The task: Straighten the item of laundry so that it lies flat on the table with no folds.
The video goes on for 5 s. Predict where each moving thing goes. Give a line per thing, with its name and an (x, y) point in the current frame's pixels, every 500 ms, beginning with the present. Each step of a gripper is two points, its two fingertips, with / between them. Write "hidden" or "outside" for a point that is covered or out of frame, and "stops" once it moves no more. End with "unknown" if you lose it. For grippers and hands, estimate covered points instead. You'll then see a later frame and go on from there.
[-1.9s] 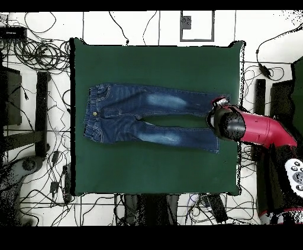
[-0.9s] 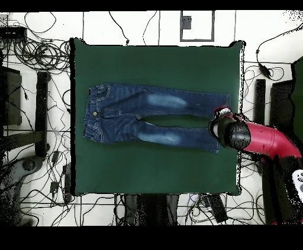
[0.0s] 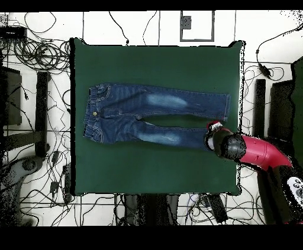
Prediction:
gripper: (212, 125)/(215, 133) (209, 128)/(212, 136) (208, 129)/(211, 137) (209, 133)/(212, 141) (207, 141)/(210, 149) (206, 142)/(209, 150) (208, 143)/(208, 144) stops

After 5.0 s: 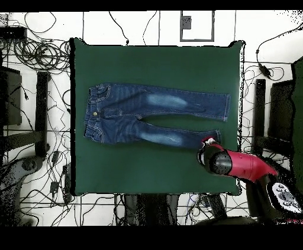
blue jeans: (152, 117) (158, 118) (162, 119) stops
gripper: (210, 144)/(210, 144) (224, 146)/(224, 146) (234, 146)/(235, 148) (239, 148)/(242, 156) (239, 149)/(242, 158) (237, 149)/(240, 158) (229, 138)/(232, 147) (211, 125)/(214, 134) (196, 117)/(199, 126) (190, 114)/(192, 123) (187, 113)/(188, 122)

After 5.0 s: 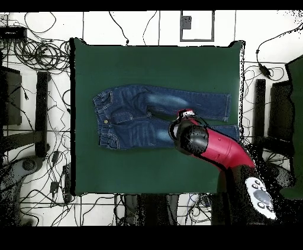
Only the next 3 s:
gripper: (187, 113)/(188, 122) (174, 108)/(175, 118) (162, 109)/(164, 118) (156, 110)/(157, 119) (148, 111)/(148, 120) stops

